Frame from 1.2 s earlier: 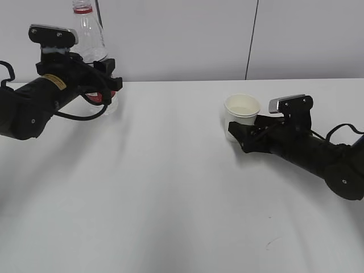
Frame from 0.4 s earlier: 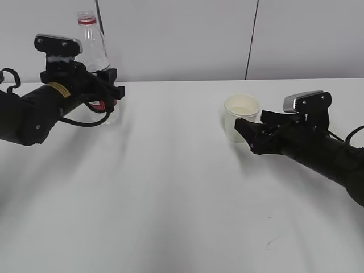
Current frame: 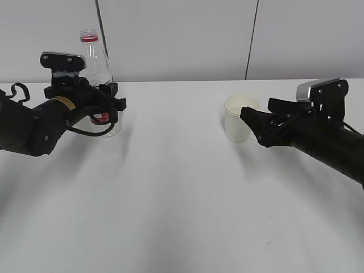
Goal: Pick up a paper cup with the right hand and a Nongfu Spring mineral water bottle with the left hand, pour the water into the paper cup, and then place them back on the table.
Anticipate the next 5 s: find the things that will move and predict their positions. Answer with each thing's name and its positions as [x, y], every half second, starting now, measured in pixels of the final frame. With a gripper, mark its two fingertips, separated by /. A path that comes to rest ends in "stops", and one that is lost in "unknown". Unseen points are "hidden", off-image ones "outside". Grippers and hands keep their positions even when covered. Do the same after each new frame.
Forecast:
robot's left gripper: [101, 84]/[115, 86] [100, 85]/[122, 87] [97, 80]/[121, 83] [90, 84]/[115, 87] [81, 95]/[107, 97] [68, 103]/[96, 104] [58, 112]/[87, 112] [50, 138]/[81, 141] [12, 142]/[47, 146] outside/[27, 165] outside/[16, 156]
robot's right gripper: [245, 112]/[268, 105] [246, 109]/[268, 102] [250, 100]/[273, 92] [250, 100]/[273, 92] [250, 100]/[273, 92] [254, 94]/[279, 86] [272, 90]/[300, 84] [318, 116]/[352, 121] [344, 171]/outside outside outside

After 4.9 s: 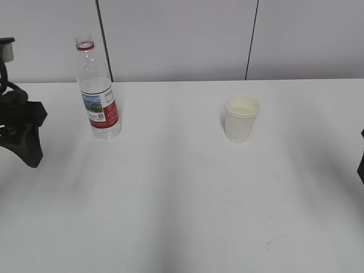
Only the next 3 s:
robot's left gripper: outside/[26, 160] outside outside stops

